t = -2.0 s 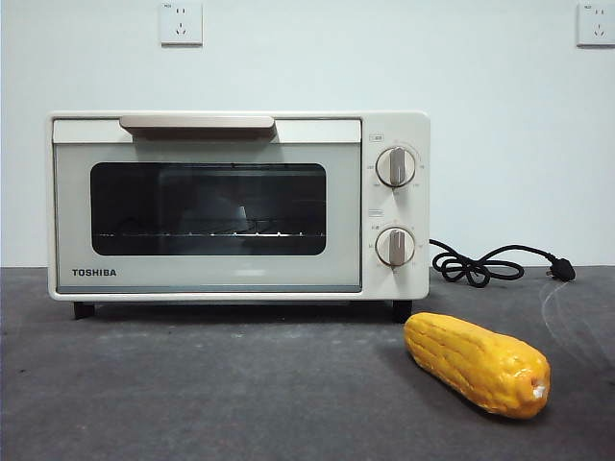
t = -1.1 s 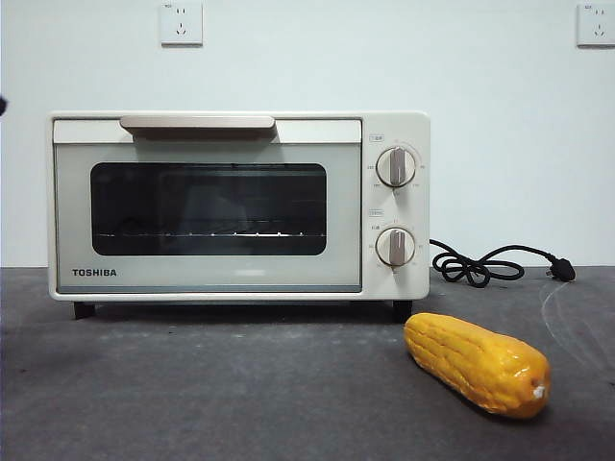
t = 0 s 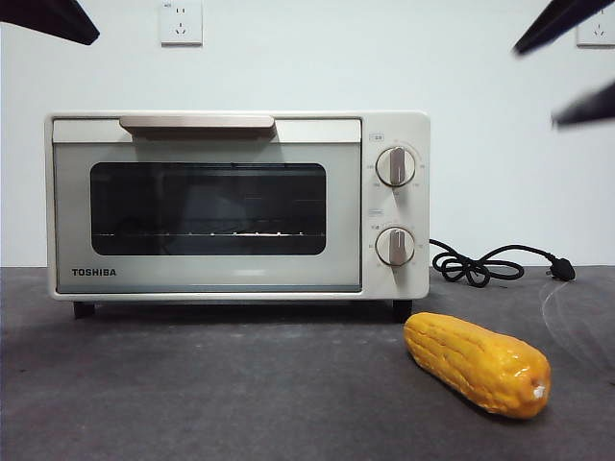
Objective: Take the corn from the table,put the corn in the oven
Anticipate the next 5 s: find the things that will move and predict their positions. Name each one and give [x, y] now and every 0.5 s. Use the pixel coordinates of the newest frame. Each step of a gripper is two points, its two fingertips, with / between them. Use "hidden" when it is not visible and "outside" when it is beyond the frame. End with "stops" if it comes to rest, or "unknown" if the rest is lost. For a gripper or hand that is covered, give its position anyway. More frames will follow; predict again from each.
yellow corn cob: [478, 365] [478, 365] [478, 365] [457, 329] [288, 12] hidden hidden hidden hidden hidden hidden
oven door with glass window: [208, 206] [208, 206] [208, 206] [208, 206] [208, 206] [208, 206] [205, 206] [197, 215] [190, 302] [190, 309] [190, 309]
left gripper: [90, 42]/[97, 34] [91, 42]/[99, 34] [88, 45]/[96, 37] [100, 35]/[106, 26] [146, 49]/[152, 40] [156, 113]/[161, 107] [152, 118]/[157, 112] [134, 156]/[142, 148] [115, 231]/[125, 225] [120, 116]/[132, 108] outside
right gripper: [516, 51]/[554, 121] [441, 243]/[529, 282] [432, 331]/[509, 338] [426, 321]/[475, 317] outside outside outside outside outside outside outside

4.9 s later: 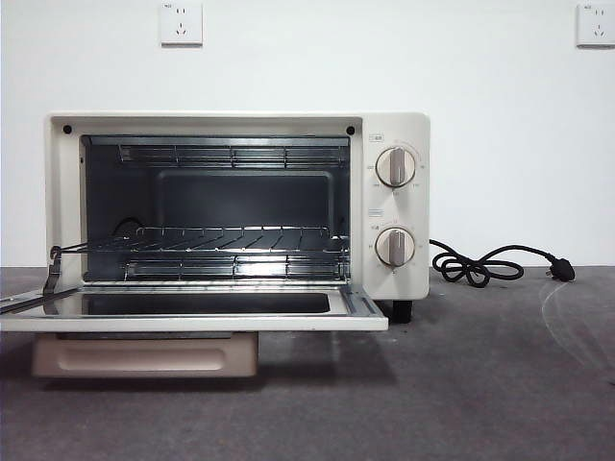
yellow corn cob: hidden [152, 5] [155, 132] [185, 179] [233, 193] [243, 205] [248, 219] stops
left gripper: outside outside outside outside outside outside outside [83, 63]/[100, 65] [79, 103]/[95, 99] [39, 170]/[52, 164] outside
right gripper: outside outside [151, 168]/[160, 147] [173, 194]/[185, 170] [221, 209]/[228, 185] [235, 217]/[234, 193] [236, 228]/[213, 192] outside outside outside outside

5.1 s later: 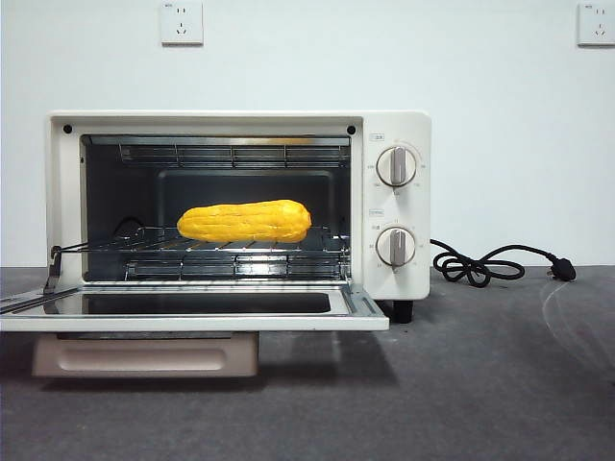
yellow corn cob: [245, 222] [245, 222] [245, 222] [245, 222] [246, 222] [253, 219] [263, 210] [263, 207] [258, 214] stops
oven door with glass window: [190, 309] [190, 309] [190, 309] [190, 309] [192, 308] [202, 299] [212, 259] [215, 220] [218, 205] stops
white toaster oven: [238, 208] [238, 208] [238, 208] [238, 208] [239, 208] [243, 208] stops
left gripper: outside outside outside outside outside outside [13, 287]/[17, 278] [42, 230]/[48, 223] [68, 159]/[73, 153] [47, 90]/[52, 85] outside

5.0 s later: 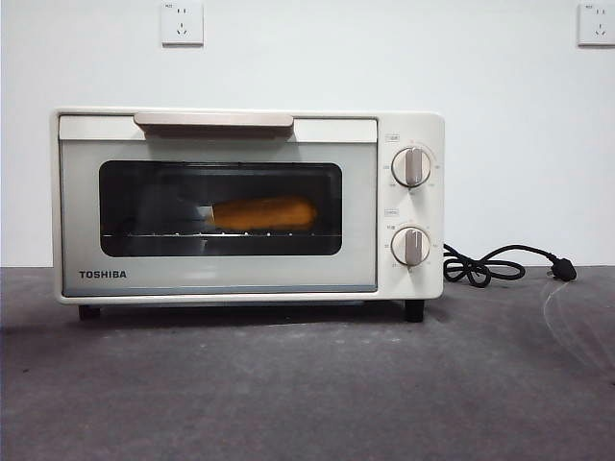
right gripper: outside outside [450, 14]/[465, 19] [450, 14]/[465, 19] [448, 14]/[464, 19] [448, 14]/[463, 19] [449, 14]/[464, 19] [448, 14]/[463, 19] [448, 14]/[463, 19] [515, 14]/[523, 20] outside

